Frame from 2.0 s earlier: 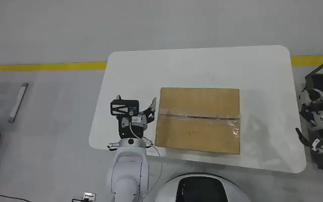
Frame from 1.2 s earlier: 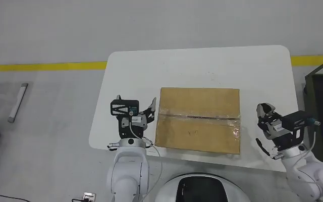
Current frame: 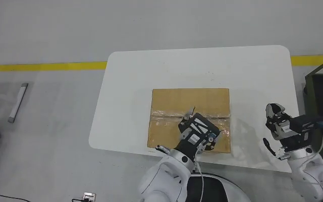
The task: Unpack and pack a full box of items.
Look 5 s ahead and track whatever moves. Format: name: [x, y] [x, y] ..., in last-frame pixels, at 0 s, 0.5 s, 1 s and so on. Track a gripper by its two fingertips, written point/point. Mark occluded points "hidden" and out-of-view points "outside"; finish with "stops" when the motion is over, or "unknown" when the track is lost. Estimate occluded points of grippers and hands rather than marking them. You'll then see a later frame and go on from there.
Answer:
clear packing tape strip: [190, 117] [190, 117] [190, 117] [190, 117] [190, 117] [190, 117] [190, 116] [188, 114] [186, 112] [186, 112] [182, 111]
robot's left gripper: [188, 106]/[224, 133] [190, 108]/[223, 136] [205, 109]/[229, 137] [207, 110]/[218, 127] [208, 113]/[208, 114] [203, 108]/[210, 116] [205, 102]/[215, 119] [202, 99]/[210, 112] [202, 100]/[206, 106] [199, 98]/[207, 109] [202, 102]/[203, 105]
robot's right gripper: [266, 104]/[267, 104] [276, 106]/[276, 106] [278, 108]/[278, 108] [277, 107]/[277, 107] [275, 106]/[275, 106] [273, 104]/[273, 104] [277, 103]/[277, 103] [277, 104]/[278, 104] [275, 105]/[276, 104] stops

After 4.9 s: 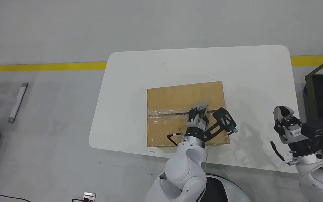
brown cardboard box: [187, 115] [187, 115] [187, 115] [187, 115] [187, 115] [187, 115] [187, 115] [186, 113] [182, 104] [182, 99] [182, 99]
clear packing tape strip: [185, 112] [171, 107] [129, 103] [121, 114] [125, 109] [143, 108] stops
robot's left gripper: [200, 101]/[204, 106] [187, 92]/[187, 92] [111, 93]/[112, 93] [88, 103]/[90, 104] [41, 119]/[82, 116] [103, 93]/[140, 104] [176, 92]/[197, 117] [167, 80]/[186, 103] [165, 42]/[183, 69] [178, 37]/[187, 66] [163, 39]/[184, 65]
robot's right gripper: [275, 107]/[275, 106] [273, 100]/[273, 100] [263, 98]/[263, 98] [260, 101]/[260, 101] [261, 102]/[261, 102] [265, 103]/[265, 103] [272, 104]/[273, 104] [273, 103]/[274, 103] [273, 103]/[274, 103] [278, 104]/[278, 104] [269, 101]/[269, 101]

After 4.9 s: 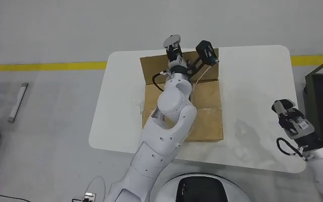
brown cardboard box: [182, 99] [182, 99] [182, 99] [182, 100] [183, 100] [182, 97] [182, 94] [182, 93] [182, 95] [184, 102] [185, 105]
robot's left gripper: [170, 35]/[187, 63] [129, 78]/[164, 95] [118, 94]/[155, 106] [118, 94]/[155, 106] [118, 94]/[155, 106] [115, 93]/[154, 104] [120, 78]/[161, 93] [145, 84]/[175, 108] [150, 91]/[177, 119] [148, 92]/[177, 119] [157, 90]/[184, 117]
robot's right gripper: [274, 101]/[274, 101] [231, 129]/[231, 129] [236, 114]/[236, 114] [214, 109]/[219, 100] [212, 118]/[216, 109] [214, 122]/[214, 122] [221, 114]/[221, 113] [222, 118]/[223, 116] [237, 97]/[242, 89] [214, 130]/[214, 130] [241, 100]/[241, 100]

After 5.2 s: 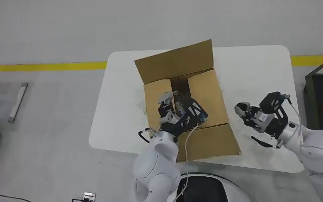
brown cardboard box: [185, 105] [181, 106] [176, 107] [174, 106] [173, 104] [173, 103] [173, 103] [174, 103] [174, 103] [175, 103] [177, 104]
clear packing tape strip: [141, 106] [139, 104] [136, 102] hidden hidden hidden hidden hidden hidden hidden hidden
clear plastic water bottle: [181, 108] [178, 108] stops
robot's left gripper: [164, 91]/[188, 117] [155, 92]/[172, 115] [150, 94]/[162, 110] [141, 95]/[141, 95] [98, 85]/[125, 99] [94, 90]/[122, 104] [114, 74]/[152, 91] [180, 93]/[218, 113] [182, 99]/[218, 114] [177, 107]/[203, 105] [187, 110]/[209, 104]
robot's right gripper: [233, 108]/[234, 107] [226, 117]/[226, 117] [217, 107]/[218, 107] [205, 111]/[205, 111] [205, 108]/[206, 108] [206, 106]/[206, 106] [241, 85]/[241, 85] [245, 95]/[246, 95] [238, 103]/[238, 102] [232, 109]/[232, 109] [222, 113]/[223, 113]

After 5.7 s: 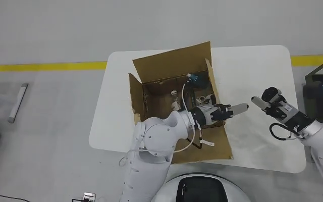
brown cardboard box: [180, 105] [182, 104] [184, 104] [187, 104] [195, 98] [198, 99] stops
clear plastic water bottle: [177, 109] [177, 109] [177, 109] [177, 109] [188, 103] stops
green-handled adjustable wrench: [193, 104] [193, 104] [193, 104] [193, 104] [204, 100] stops
round metal flange: [202, 100] [202, 100] [202, 100] [202, 100] [212, 96] [215, 99] stops
robot's left gripper: [215, 100]/[249, 108] [234, 107]/[275, 124] [230, 110]/[269, 127] [192, 104]/[227, 113] [143, 101]/[175, 100] [136, 92]/[172, 95] [184, 90]/[223, 106] [190, 95]/[225, 109] [191, 90]/[226, 102] [181, 97]/[213, 103] [178, 102]/[202, 106]
robot's right gripper: [251, 100]/[266, 91] [266, 89]/[273, 85] [241, 95]/[253, 89] [241, 92]/[241, 92] [255, 89]/[255, 89] [257, 98]/[257, 97] [271, 100]/[294, 87] [282, 101]/[307, 91] [295, 91]/[295, 91] [294, 92]/[295, 92] [292, 92]/[292, 92]

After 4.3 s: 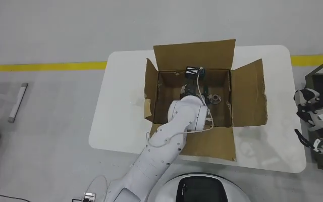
brown cardboard box: [199, 99] [199, 99] [199, 98] [199, 97] [200, 96] [210, 95] [219, 93] stops
clear packing tape strip: [137, 102] [137, 102] [137, 101] [138, 101] [139, 100] [143, 100] hidden [157, 101] stops
clear plastic water bottle: [188, 104] [189, 104] [189, 103] [189, 102] [187, 99] [175, 85] [154, 82] [131, 78] hidden hidden hidden
green-handled adjustable wrench: [205, 102] [205, 102] [206, 101] [206, 100] [207, 100] [213, 99] [220, 98] stops
round metal flange: [215, 99] [215, 99] [215, 99] [215, 98] [217, 98] [222, 97] [229, 95] stops
robot's left gripper: [180, 91]/[212, 97] [179, 99]/[206, 104] [178, 103]/[199, 106] [183, 101]/[196, 104] [182, 94]/[196, 95] [168, 82]/[185, 83] [145, 84]/[162, 83] [125, 77]/[144, 73] [120, 105]/[135, 103] [138, 120]/[151, 119] [131, 117]/[160, 115]
robot's right gripper: [295, 91]/[295, 91] [293, 92]/[293, 92] [288, 93]/[288, 93] [284, 86]/[279, 92] [259, 94]/[260, 94] [270, 90]/[270, 90] [281, 86]/[281, 86] [280, 86]/[281, 87] [290, 83]/[296, 90] [292, 83]/[299, 91] [303, 73]/[311, 73]

